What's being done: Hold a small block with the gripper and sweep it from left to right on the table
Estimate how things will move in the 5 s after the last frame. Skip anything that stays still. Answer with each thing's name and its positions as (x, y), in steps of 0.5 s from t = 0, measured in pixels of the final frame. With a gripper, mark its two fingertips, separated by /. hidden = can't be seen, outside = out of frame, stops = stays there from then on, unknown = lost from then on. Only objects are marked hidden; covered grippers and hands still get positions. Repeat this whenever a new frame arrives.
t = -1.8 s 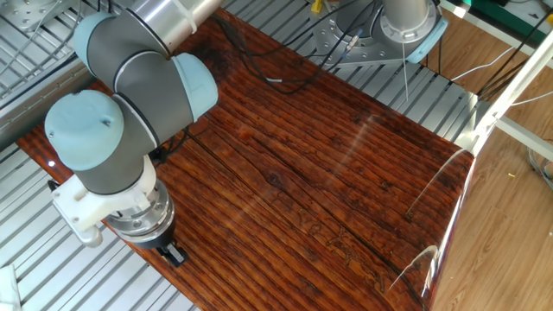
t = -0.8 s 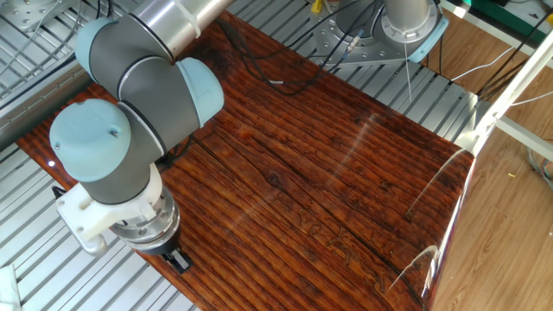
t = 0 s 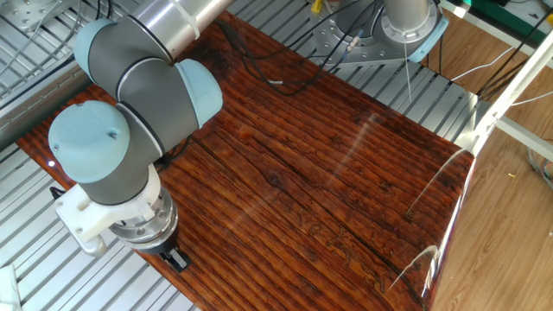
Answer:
small wooden block: (174, 258) (174, 258) (174, 258) (175, 259) (177, 260) (181, 263) (185, 267) (187, 270) (190, 273) (196, 280) (202, 286)
gripper: (174, 258)/(173, 257) (174, 258)/(174, 257) (175, 258)/(174, 258) (176, 259)/(176, 259) (178, 260)/(178, 260) (181, 264)/(181, 264) (184, 267)/(184, 266) (187, 270)/(187, 269) (190, 273)/(190, 272) (195, 276)/(195, 276) (199, 284)/(199, 284)

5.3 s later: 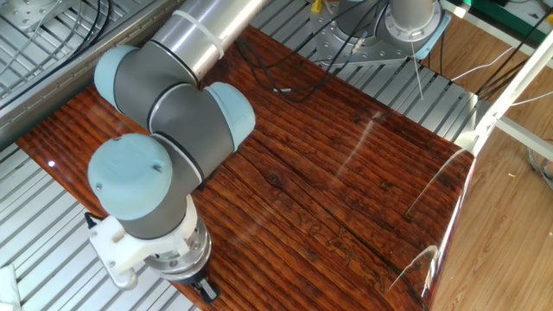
small wooden block: (204, 288) (200, 286) (194, 279) (191, 276) (191, 274) (190, 272) (191, 271) (194, 271) (195, 271) (198, 273) (200, 276)
gripper: (202, 283)/(202, 283) (201, 281)/(201, 281) (191, 279)/(191, 279) (181, 274)/(181, 274) (180, 276)/(179, 275) (183, 274)/(183, 273) (189, 272)/(189, 271) (192, 271)/(191, 270) (193, 272)/(193, 271) (194, 273)/(194, 273) (197, 275)/(196, 275)

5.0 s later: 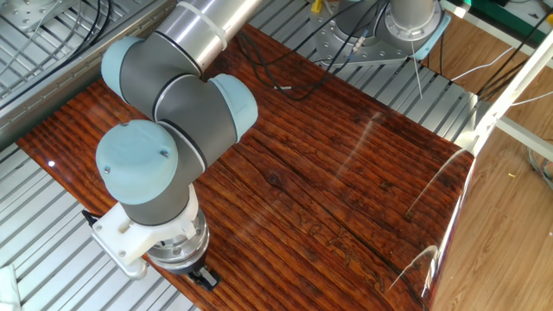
small wooden block: (200, 276) (203, 278) (205, 281) (207, 283) (209, 285) (210, 286) (212, 288) (214, 290) (216, 292) (218, 294) (220, 296)
gripper: (197, 275)/(196, 275) (199, 277)/(198, 277) (201, 280)/(201, 280) (203, 282)/(202, 281) (204, 283)/(203, 283) (205, 285)/(204, 284) (206, 286)/(206, 285) (208, 289)/(208, 288) (210, 289)/(210, 289) (212, 291)/(211, 291) (214, 293)/(213, 293)

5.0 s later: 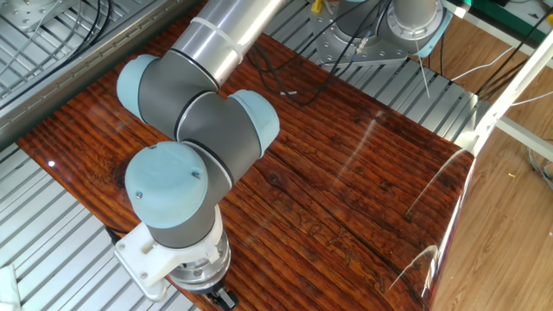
small wooden block: (220, 296) (222, 298) (222, 299) (223, 299) (225, 301) (228, 305) hidden hidden hidden hidden hidden
gripper: (214, 293)/(214, 293) (215, 295)/(215, 295) (216, 296)/(216, 296) (217, 297)/(216, 296) (218, 299)/(218, 299) (221, 303)/(220, 302) (223, 305)/(223, 305) (225, 308)/(224, 308) (226, 309)/(226, 309) outside outside

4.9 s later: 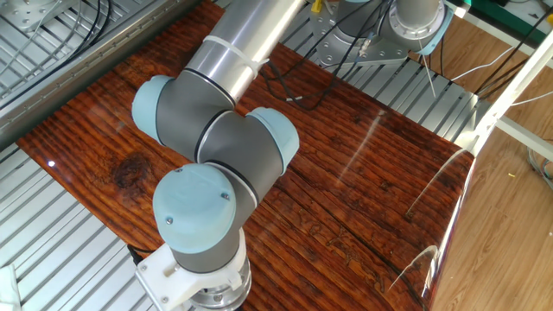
gripper: outside outside outside outside outside outside outside outside outside outside outside/(252, 309)

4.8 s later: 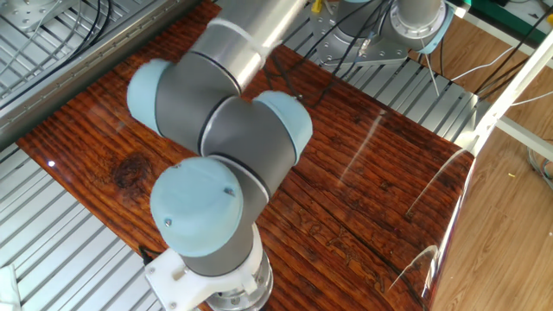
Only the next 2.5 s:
gripper: outside outside outside/(245, 303) outside/(241, 302) outside (206, 303)/(205, 303)

